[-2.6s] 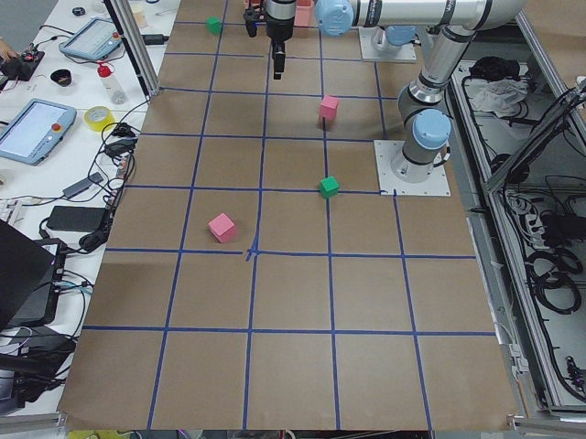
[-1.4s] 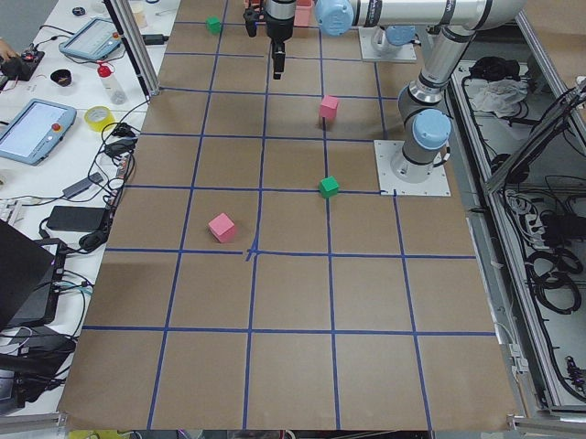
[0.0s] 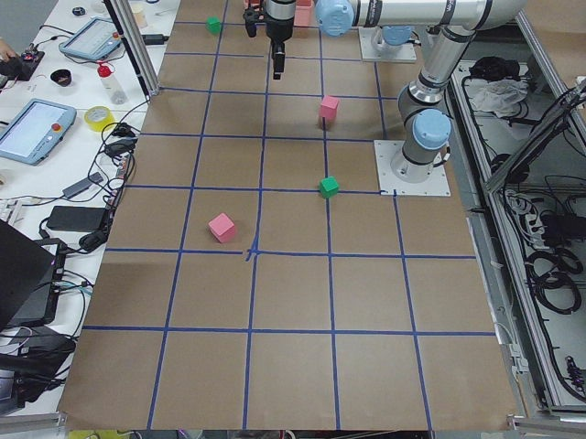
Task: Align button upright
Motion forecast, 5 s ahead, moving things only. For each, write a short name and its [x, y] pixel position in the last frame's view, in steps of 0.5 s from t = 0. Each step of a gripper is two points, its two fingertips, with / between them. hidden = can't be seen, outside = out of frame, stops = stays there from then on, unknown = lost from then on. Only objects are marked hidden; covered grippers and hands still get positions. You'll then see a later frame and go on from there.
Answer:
robot's right gripper: outside outside outside outside [276, 2]/outside [278, 10]/outside [278, 15]/[286, 5] [278, 17]/[286, 7] [279, 19]/[287, 10] [281, 17]/[285, 13] [277, 4]/outside

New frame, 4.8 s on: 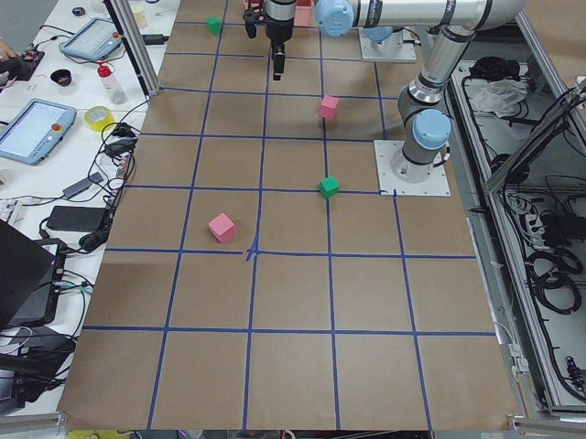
yellow-capped push button: hidden hidden hidden hidden hidden [247, 71] [248, 79] [248, 88] [248, 93] stops
robot's left gripper: [277, 81]/[275, 62] [277, 81]/[275, 62] [277, 81]/[275, 62] [277, 82]/[275, 63] [276, 86]/[275, 67] [278, 92]/[276, 74] [276, 95]/[275, 76] [277, 97]/[276, 79] [275, 100]/[273, 82] [274, 100]/[272, 82] [267, 98]/[266, 82]
robot's right gripper: [278, 10]/[282, 6] outside outside [257, 12]/[257, 6] [255, 52]/[256, 46] [255, 79]/[256, 74] [255, 94]/[257, 88] [254, 98]/[256, 92] [255, 100]/[255, 94] [254, 94]/[254, 80] [257, 60]/[256, 47]

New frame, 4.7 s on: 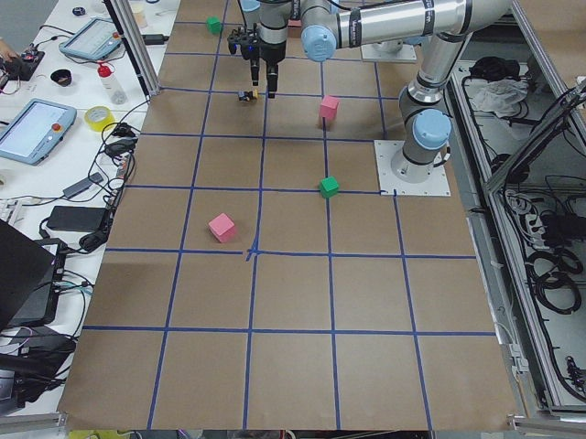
yellow-capped push button: [248, 95] [248, 95] [248, 95] [248, 95] [248, 95] [248, 95] [248, 95] [247, 92] [245, 83] [255, 78] [269, 75]
robot's left gripper: [271, 99]/[270, 81] [266, 100]/[265, 83] [262, 99]/[261, 84] [258, 101]/[257, 87] [255, 100]/[254, 87] [252, 103]/[250, 90] [252, 102]/[251, 92] [251, 99]/[251, 93] [249, 87]/[249, 81] [261, 82]/[259, 75] [276, 72]/[270, 67]
robot's right gripper: [256, 86]/[256, 73] [255, 40]/[254, 28] [271, 5]/outside [275, 1]/outside outside outside outside outside stops

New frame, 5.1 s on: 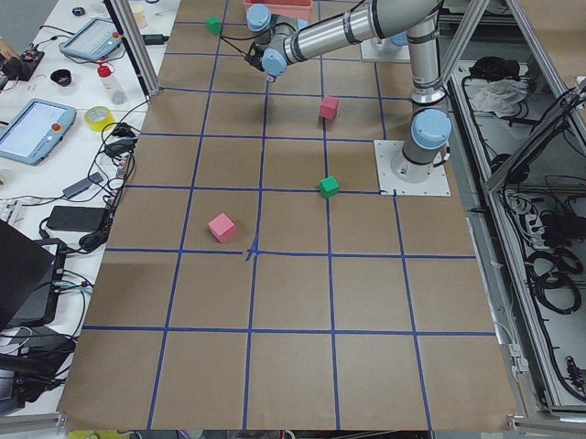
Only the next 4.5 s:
yellow-capped push button: [271, 74] hidden hidden hidden hidden hidden [265, 86] stops
robot's left gripper: [277, 72]/[270, 67] [274, 73]/[265, 70] [272, 79]/[263, 76] [269, 84]/[261, 80] [273, 85]/[256, 77] [267, 86]/[250, 73] [271, 90]/[266, 72] [266, 65]/[264, 48] [265, 52]/[265, 35] [269, 50]/[269, 33]

